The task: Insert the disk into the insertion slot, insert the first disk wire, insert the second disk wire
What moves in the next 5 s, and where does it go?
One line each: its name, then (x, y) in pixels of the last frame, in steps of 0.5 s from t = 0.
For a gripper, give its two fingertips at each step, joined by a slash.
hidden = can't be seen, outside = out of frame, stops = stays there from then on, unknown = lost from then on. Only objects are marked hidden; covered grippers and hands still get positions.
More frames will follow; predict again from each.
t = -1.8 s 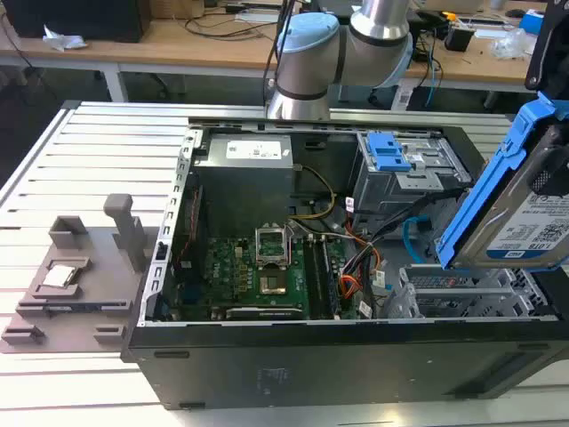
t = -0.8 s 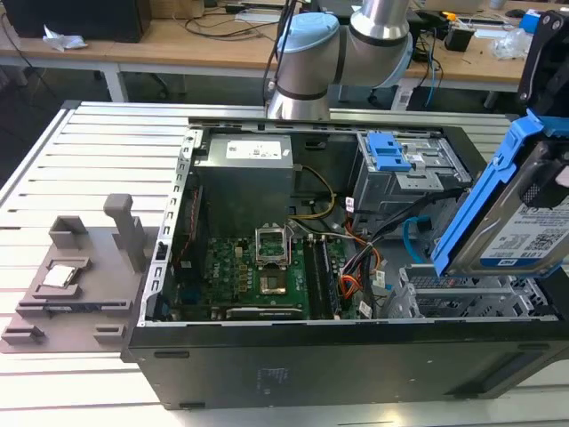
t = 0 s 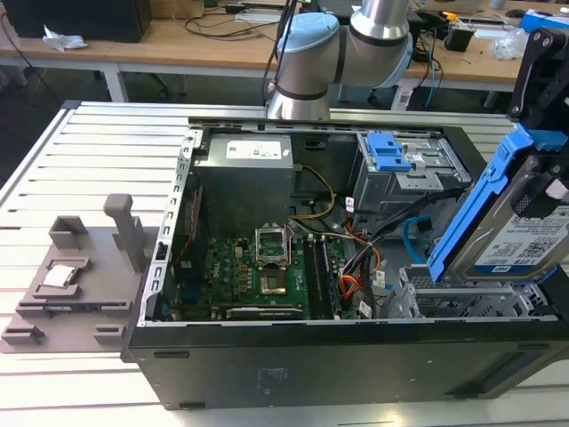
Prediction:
hard disk in blue caddy: (524, 213) (520, 218) (517, 222) (515, 224) (513, 227) (511, 230) (507, 227) (502, 225) (498, 226) (494, 229) (491, 233)
gripper: (507, 182)/(524, 207) (504, 187)/(521, 212) (501, 191)/(517, 216) (499, 194)/(515, 219) (496, 198)/(512, 223) (493, 201)/(508, 226) (488, 198)/(503, 222) (481, 197)/(495, 220) (477, 198)/(490, 221) (474, 201)/(486, 224) (470, 207)/(482, 229)

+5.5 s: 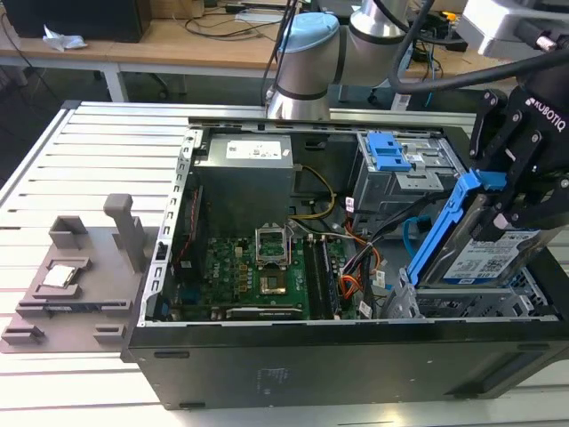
hard disk in blue caddy: (487, 238) (482, 243) (478, 249) (470, 259) (462, 270) (453, 282) (444, 294) stops
gripper: (467, 212)/(478, 235) (462, 219)/(473, 241) (458, 225)/(469, 247) (456, 229)/(466, 251) (454, 232)/(464, 254) (454, 232)/(464, 254) (453, 229)/(466, 257) (453, 229)/(466, 257) (457, 241)/(459, 245) stops

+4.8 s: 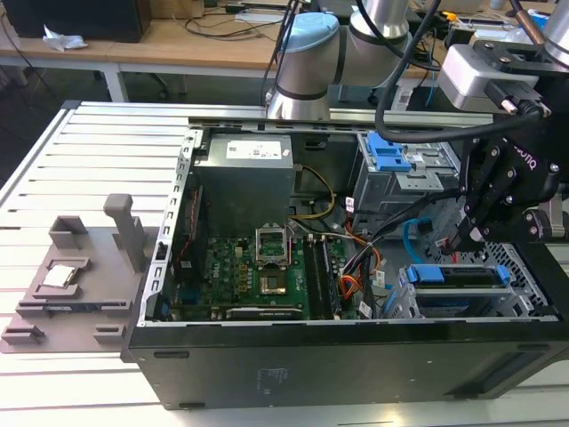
gripper: (458, 243)/(459, 244) (459, 243)/(459, 244) (468, 244)/(468, 244) (466, 247)/(466, 248) (461, 253)/(462, 254) (460, 256)/(460, 256) (460, 256)/(460, 256) (460, 256)/(460, 256) (459, 255)/(460, 257) (455, 246)/(465, 267) (450, 231)/(459, 251)

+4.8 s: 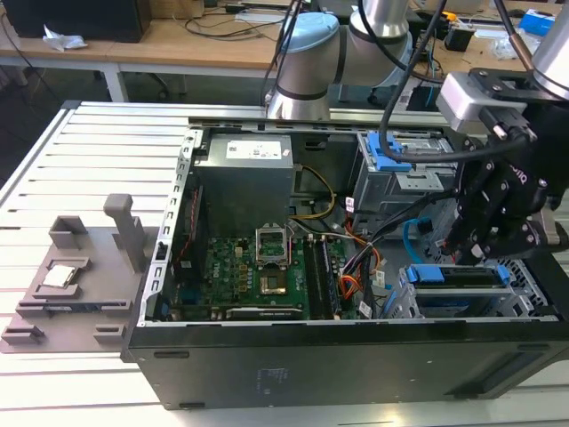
gripper: (451, 237)/(460, 257) (452, 228)/(461, 248) (453, 227)/(463, 246) (454, 230)/(463, 249) (453, 231)/(462, 250) (456, 238)/(459, 243) (457, 238)/(459, 243) (460, 245)/(462, 250) (466, 258)/(469, 263) (470, 266)/(473, 271) (472, 270)/(475, 276)

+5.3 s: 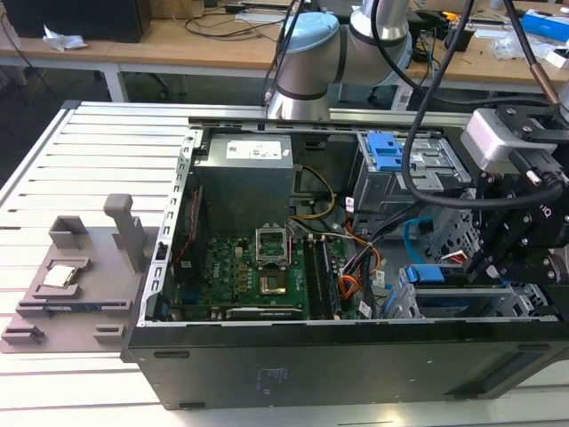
gripper: (472, 272)/(474, 277) (470, 274)/(472, 280) (468, 276)/(471, 282) (468, 277)/(470, 283) (470, 273)/(473, 279) (467, 266)/(469, 271) (464, 261)/(466, 266) stops

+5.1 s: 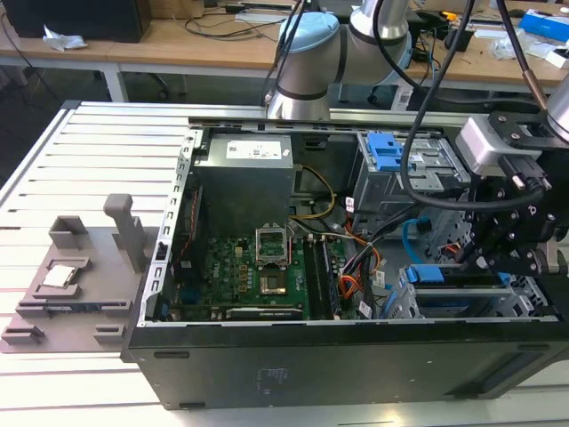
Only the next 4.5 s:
gripper: (463, 262)/(465, 267) (465, 263)/(467, 268) (464, 263)/(467, 269) (470, 252)/(475, 262) (479, 240)/(484, 250) (483, 242)/(483, 243) (483, 242)/(483, 243) (483, 242)/(483, 243) (483, 242)/(483, 242) (475, 232)/(483, 249)

